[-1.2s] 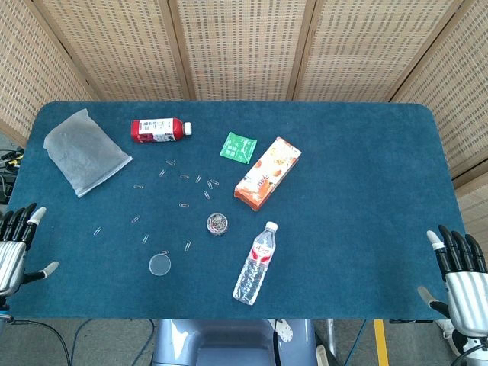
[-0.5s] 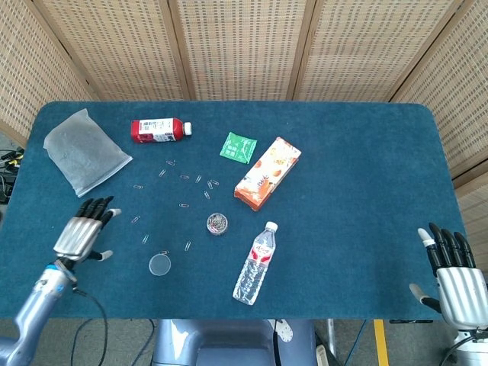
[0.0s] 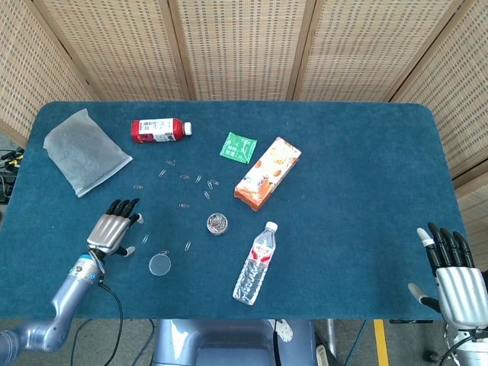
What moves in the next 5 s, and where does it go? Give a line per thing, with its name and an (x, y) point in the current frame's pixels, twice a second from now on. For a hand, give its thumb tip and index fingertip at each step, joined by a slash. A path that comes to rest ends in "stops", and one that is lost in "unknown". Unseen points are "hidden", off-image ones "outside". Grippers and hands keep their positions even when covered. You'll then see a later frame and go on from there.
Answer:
silver paper clip: (145, 239) (145, 239) (145, 239) (145, 239) (145, 239) (144, 239) (151, 232) (176, 222) (202, 220) (213, 222) (215, 223)
left robot hand: (134, 249)/(142, 222) (140, 248)/(145, 230) (142, 247)/(147, 232) (142, 247)/(147, 233) (143, 246)/(147, 235) (143, 243)/(146, 234) (149, 237)/(153, 227) (174, 228)/(178, 218) (200, 225)/(205, 215) (209, 228)/(218, 207) (183, 227)/(191, 189)

